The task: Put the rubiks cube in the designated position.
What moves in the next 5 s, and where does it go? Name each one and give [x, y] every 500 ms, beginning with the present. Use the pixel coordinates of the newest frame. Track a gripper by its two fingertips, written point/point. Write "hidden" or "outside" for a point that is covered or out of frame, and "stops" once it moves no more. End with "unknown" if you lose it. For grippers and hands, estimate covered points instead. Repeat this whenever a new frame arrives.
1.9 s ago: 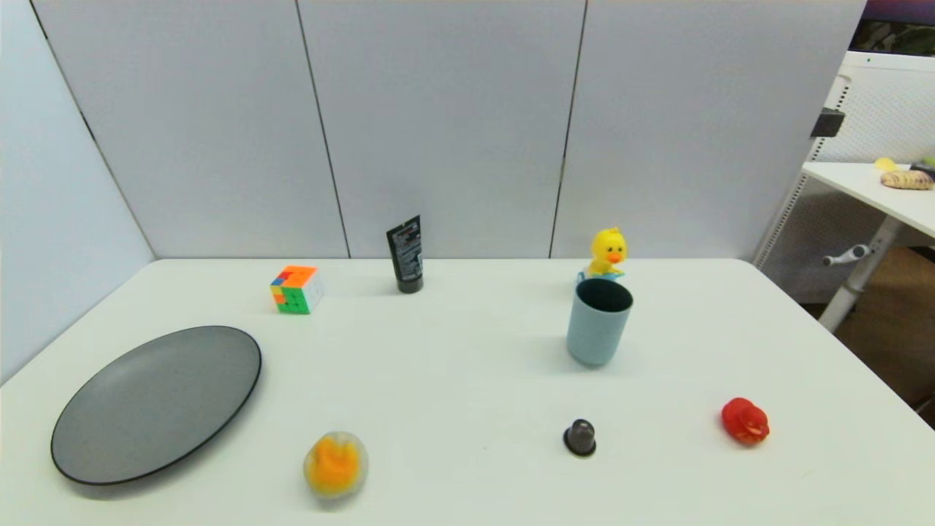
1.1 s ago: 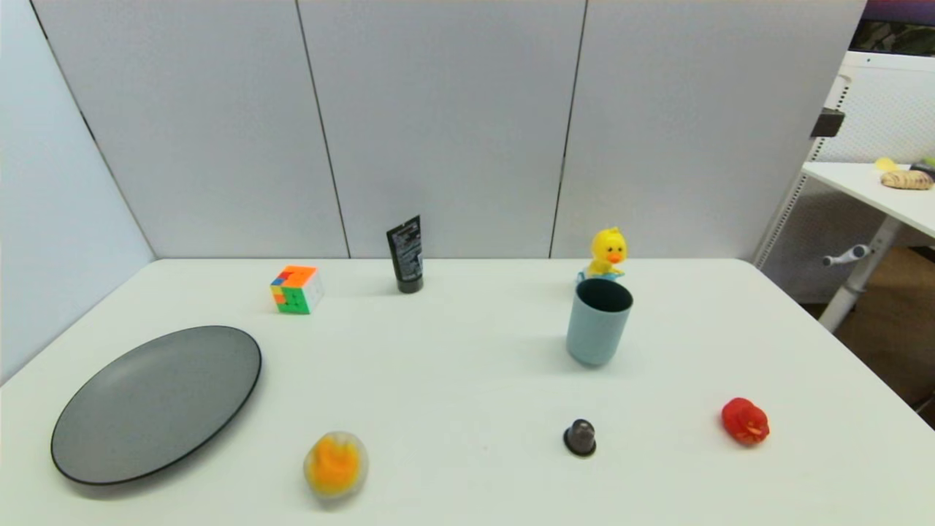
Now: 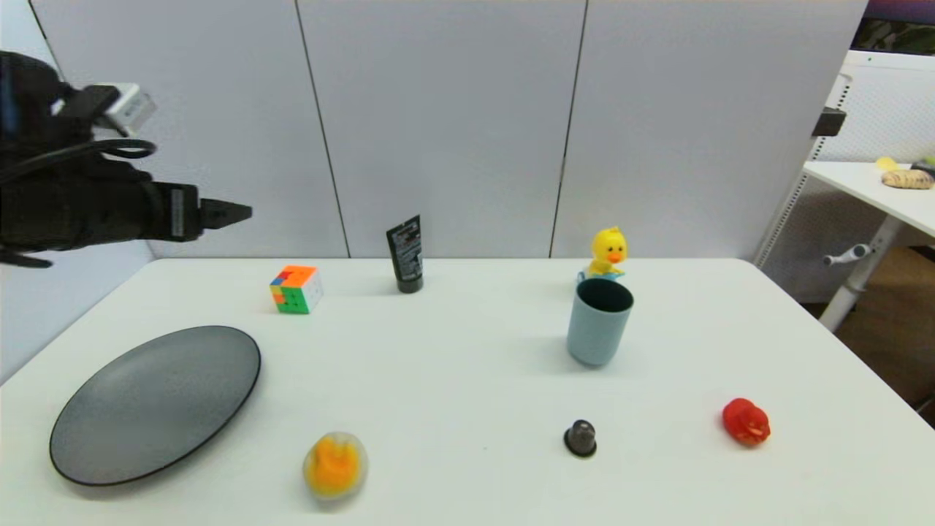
rubiks cube: [297, 289] [297, 289] [297, 289] [295, 288] [289, 272] [227, 278] [218, 291] [222, 297] stops
yellow banana: hidden hidden [897, 146] [878, 159] stops
black robot gripper: [251, 212]/[193, 209] [295, 251]/[242, 245] [319, 280]/[273, 274] [313, 287]/[274, 281] [308, 270]/[269, 266] [252, 275]/[208, 271] [241, 288]/[199, 282] [252, 289]/[197, 283] [246, 244]/[182, 240] [214, 224]/[142, 221] [137, 316]/[28, 290]

